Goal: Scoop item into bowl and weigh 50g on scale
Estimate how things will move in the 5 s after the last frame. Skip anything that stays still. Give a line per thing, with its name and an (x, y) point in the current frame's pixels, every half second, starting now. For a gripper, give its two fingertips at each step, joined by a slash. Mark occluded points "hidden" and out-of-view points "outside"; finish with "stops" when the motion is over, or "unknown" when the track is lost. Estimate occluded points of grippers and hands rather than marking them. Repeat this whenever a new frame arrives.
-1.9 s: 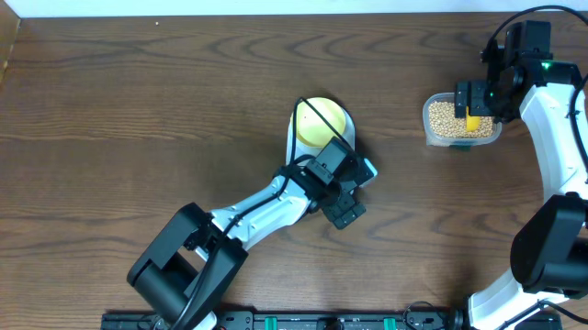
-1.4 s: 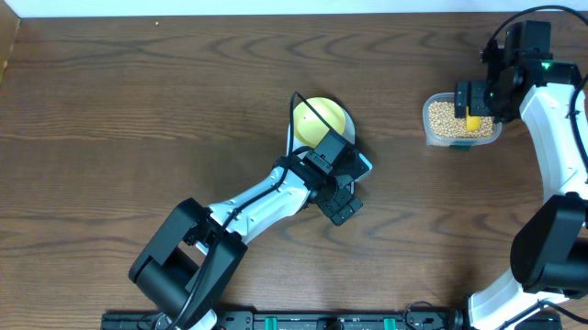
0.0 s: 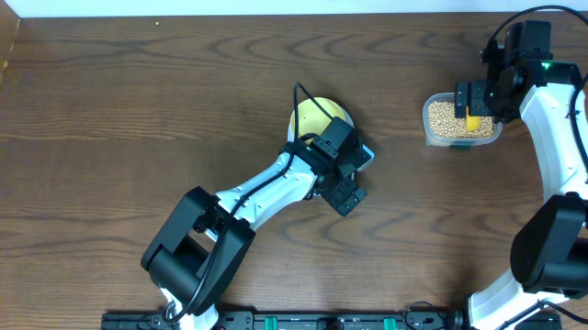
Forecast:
robot's left gripper: (329, 174)/(356, 202) (319, 179)/(347, 208) (272, 157)/(307, 178) (220, 156)/(259, 159) (213, 161)/(252, 159) (210, 161)/(249, 159) (210, 161)/(249, 159) (210, 161)/(249, 159) (210, 161)/(249, 159) (220, 169)/(258, 170) (290, 195)/(317, 223)

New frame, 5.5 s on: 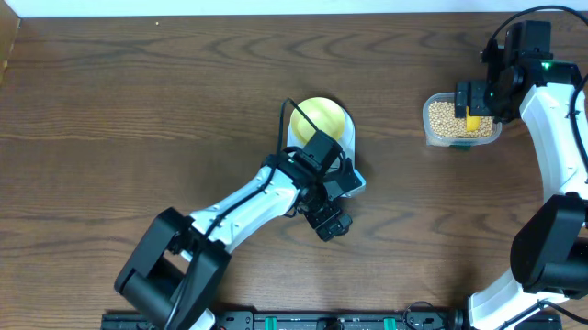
robot's left gripper: (324, 199)/(345, 232) (330, 197)/(348, 231) (329, 180)/(349, 213) (327, 188)/(347, 221) (335, 185)/(354, 217) (327, 183)/(347, 215) (327, 178)/(347, 210) (325, 171)/(346, 203) (281, 172)/(308, 207) (233, 159)/(266, 182) (199, 160)/(235, 178)

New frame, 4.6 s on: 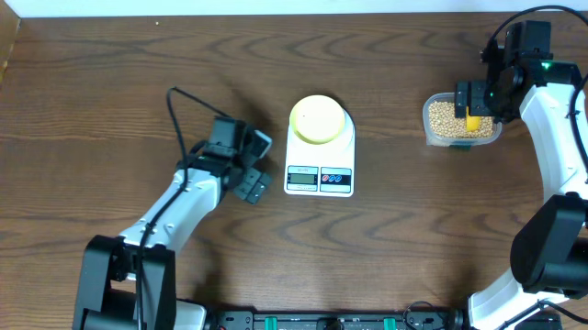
robot's left gripper: (224, 161)/(258, 184) (198, 160)/(234, 178) stops

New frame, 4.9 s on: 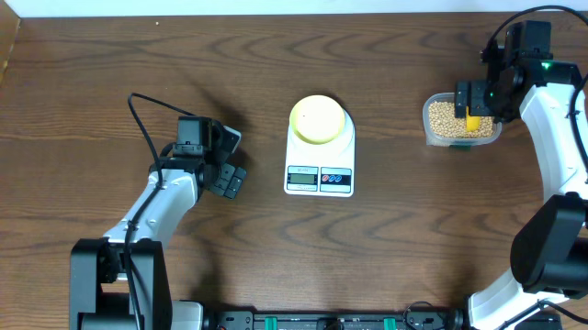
robot's left gripper: (198, 160)/(234, 178) (198, 160)/(234, 178) (198, 160)/(234, 178) (198, 160)/(234, 178) (191, 143)/(226, 165) (194, 112)/(229, 135) (211, 93)/(246, 120) (242, 90)/(276, 116) (333, 166)/(359, 194) (321, 194)/(342, 226) (326, 195)/(337, 232)

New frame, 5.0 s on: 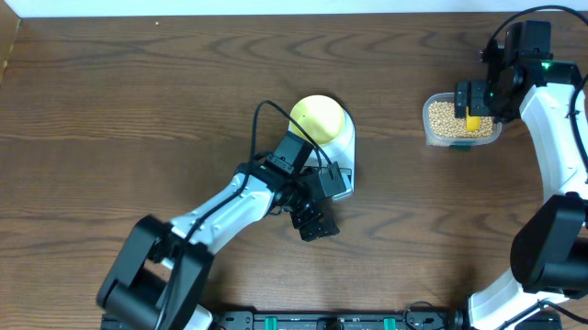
robot's left gripper: (326, 195)/(337, 232) (336, 197)/(343, 234) (317, 173)/(329, 211) (330, 181)/(340, 218) (329, 187)/(339, 223) (329, 185)/(339, 221) (330, 181)/(341, 217) (328, 182)/(340, 217) (328, 182)/(340, 217) (325, 179)/(338, 214) (324, 176)/(337, 212)

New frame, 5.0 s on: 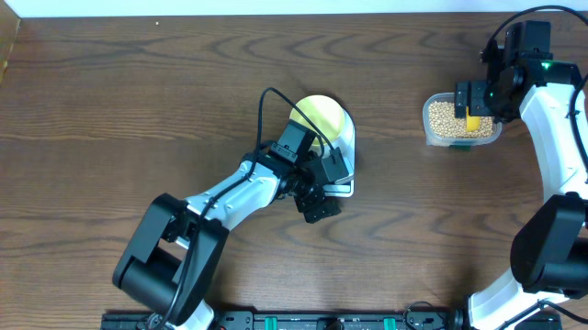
robot's left gripper: (324, 176)/(337, 212) (283, 153)/(306, 191) (268, 168)/(292, 202) (272, 183)/(285, 219) (258, 169)/(264, 208) (261, 161)/(264, 200) (272, 158)/(274, 197) (284, 162)/(283, 202) stops

